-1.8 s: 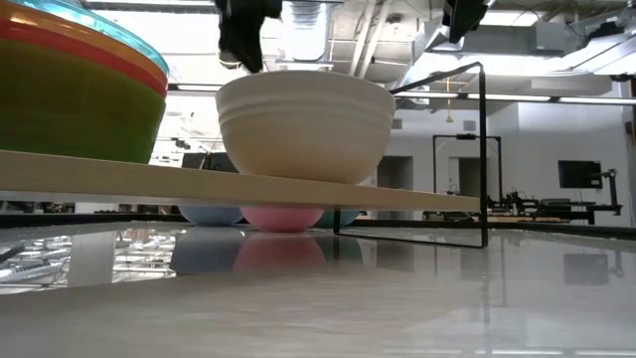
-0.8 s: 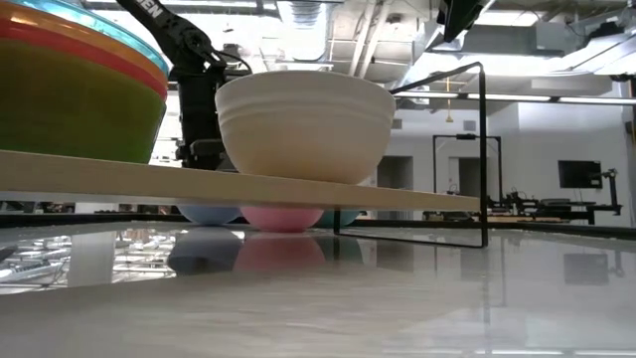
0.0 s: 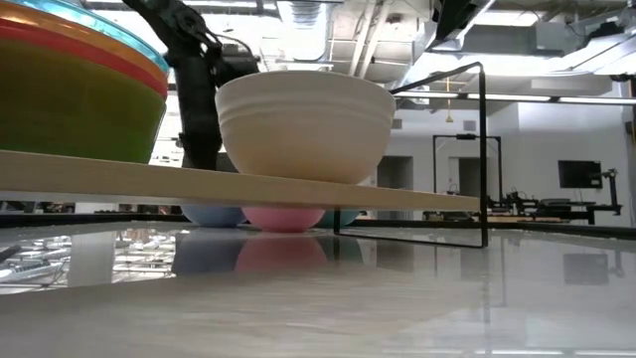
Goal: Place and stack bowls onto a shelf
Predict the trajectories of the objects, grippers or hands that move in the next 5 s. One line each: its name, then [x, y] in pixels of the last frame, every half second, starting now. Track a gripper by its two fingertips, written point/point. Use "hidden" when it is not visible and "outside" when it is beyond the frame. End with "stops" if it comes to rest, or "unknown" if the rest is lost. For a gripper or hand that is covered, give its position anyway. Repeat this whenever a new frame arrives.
blue bowl: [215, 203] [194, 199] [231, 98] [267, 6] [272, 25] [276, 43] [282, 58] [288, 70] [293, 78] stops
cream bowl: [305, 125] [305, 125] [305, 125] [305, 125] [301, 126] [298, 126] [295, 127] stops
left gripper: [212, 203]/[210, 201] [206, 206]/[204, 202] [236, 99]/[234, 97] [266, 2]/[264, 2] [275, 17]/[273, 13] [285, 33]/[282, 24] [291, 41]/[288, 36] [295, 44]/[292, 47] [296, 45]/[293, 55] [293, 43]/[288, 59] outside
right gripper: [437, 40]/[441, 40] [437, 40]/[441, 40] [433, 45]/[437, 45] [430, 50]/[435, 50] [439, 55]/[444, 55] [448, 60]/[453, 60] [453, 63]/[458, 63] [455, 66]/[459, 66] [456, 68]/[461, 68] [454, 61]/[459, 61] outside

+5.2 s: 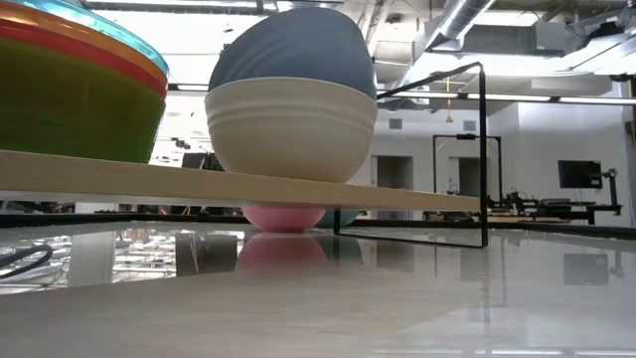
blue bowl: [292, 82] [292, 82] [296, 107] stops
pink bowl: [283, 204] [283, 204] [283, 204] [283, 204] [281, 204] [276, 203] [288, 198] [273, 170] [275, 70] [284, 4] [285, 18]
left gripper: outside [347, 18]/[344, 20] outside outside [263, 158]/[259, 157] [260, 198]/[256, 195] [272, 190]/[269, 188] [264, 164]/[261, 162] [270, 62]/[268, 62] outside outside

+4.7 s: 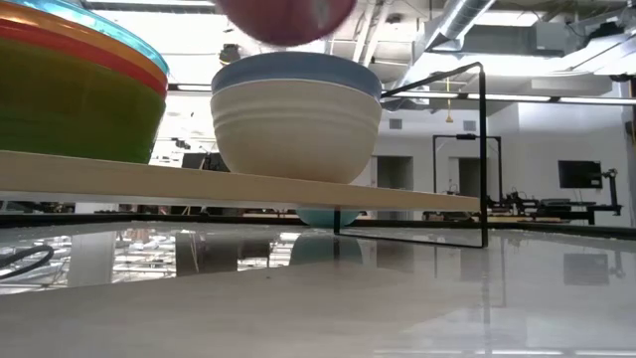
pink bowl: [286, 0] [285, 30] [288, 42] [292, 50] [296, 58] [297, 61] [296, 62] [296, 71] [295, 99] stops
left gripper: outside [257, 7]/[260, 3] [264, 12]/[266, 11] [273, 18]/[274, 20] [281, 24]/[282, 30] outside outside outside outside outside [296, 99]/[290, 103]

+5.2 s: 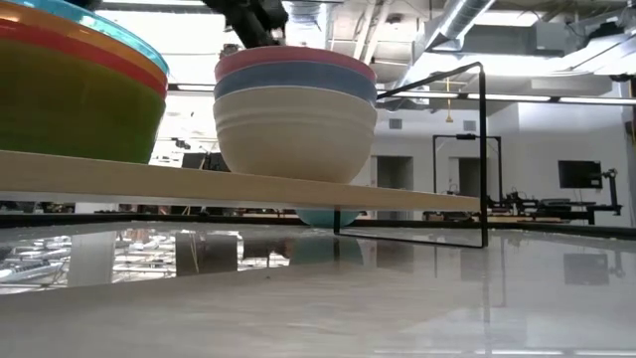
teal bowl: [328, 207] [328, 207] [327, 207] [328, 207] [332, 193] [326, 144] [301, 75] [275, 6] [289, 21] [297, 37] [296, 56]
left gripper: [296, 99]/[290, 103] [314, 181]/[308, 181] [318, 195]/[313, 193] [321, 203]/[317, 201] [325, 188]/[322, 186] [320, 139]/[317, 138] [295, 73]/[293, 75] [270, 8]/[268, 12] [281, 17]/[279, 21] [287, 29]/[285, 34] [285, 47]/[282, 53]

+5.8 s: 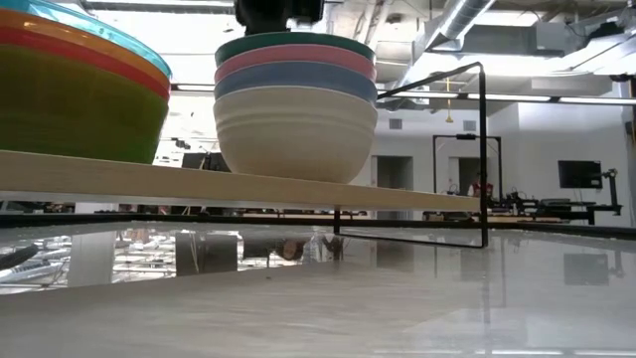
left gripper: [282, 76]/[278, 84] [287, 67]/[282, 78] outside outside outside [145, 13]/[142, 15] [145, 46]/[143, 48] [138, 65]/[136, 67] stops
right gripper: outside outside outside outside outside [512, 71]/[513, 66] [504, 100]/[504, 95] stops

